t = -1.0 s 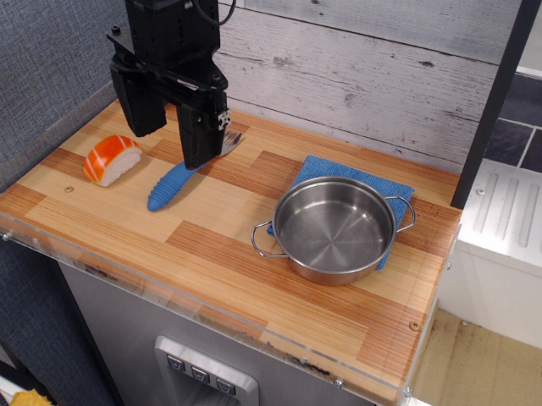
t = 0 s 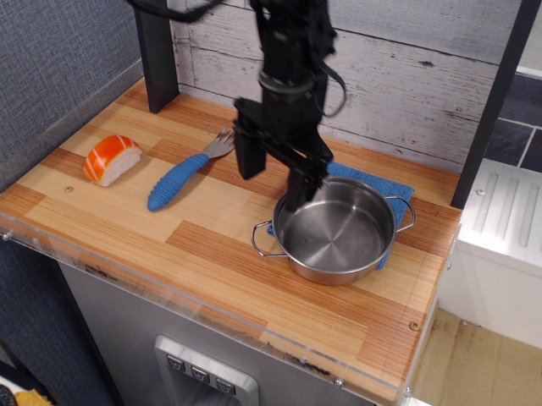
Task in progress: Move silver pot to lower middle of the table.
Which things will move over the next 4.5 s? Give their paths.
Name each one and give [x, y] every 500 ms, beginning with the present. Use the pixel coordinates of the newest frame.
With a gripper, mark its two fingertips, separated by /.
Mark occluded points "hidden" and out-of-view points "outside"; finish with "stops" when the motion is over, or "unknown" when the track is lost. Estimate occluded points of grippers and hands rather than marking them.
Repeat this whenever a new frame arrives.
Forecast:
silver pot: [335, 230] [335, 230] [335, 230] [337, 230] [351, 229] [271, 226] [192, 222] [200, 234] [201, 241] [201, 241]
black robot gripper: [252, 174]/[296, 207] [263, 174]/[306, 207] [273, 176]/[308, 206] [287, 191]/[312, 214] [299, 203]/[308, 209] [219, 202]/[229, 209] [140, 201]/[150, 208] [149, 214]/[159, 220] [131, 199]/[157, 211] [88, 130]/[145, 154]

